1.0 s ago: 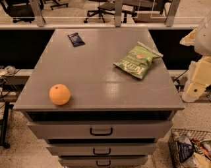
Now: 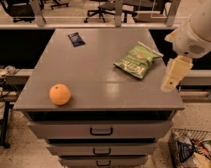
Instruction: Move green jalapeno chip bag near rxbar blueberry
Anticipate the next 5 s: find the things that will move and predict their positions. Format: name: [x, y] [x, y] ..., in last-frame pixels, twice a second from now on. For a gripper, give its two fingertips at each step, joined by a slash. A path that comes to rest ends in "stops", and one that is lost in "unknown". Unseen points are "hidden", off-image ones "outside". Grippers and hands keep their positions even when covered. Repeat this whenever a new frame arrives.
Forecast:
green jalapeno chip bag: [138, 60] [138, 60] [138, 60] [137, 60] [135, 58] [135, 55] [137, 49] [137, 48] [133, 42] [125, 34] [112, 34]
robot gripper with cream fingers: [165, 90]/[165, 39] [151, 81]/[157, 37] [143, 76]/[154, 40] [138, 72]/[149, 44] [134, 70]/[141, 52] [135, 61]/[139, 54] [139, 52]/[142, 47] [139, 51]/[142, 45] [136, 44]/[138, 39] [128, 37]/[130, 32] [115, 36]/[117, 31]

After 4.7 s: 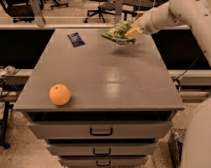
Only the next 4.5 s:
green jalapeno chip bag: [121, 33] [107, 34] [100, 34] [98, 33] [99, 32] [100, 32] [101, 32] stops
robot gripper with cream fingers: [124, 35]/[126, 31] [110, 37]/[113, 32] [103, 37]/[105, 32] [100, 35]/[102, 31] [101, 34]/[103, 30] [101, 36]/[105, 27] [100, 43]/[112, 18] [102, 40]/[116, 12] [108, 38]/[123, 8] [118, 37]/[131, 5]

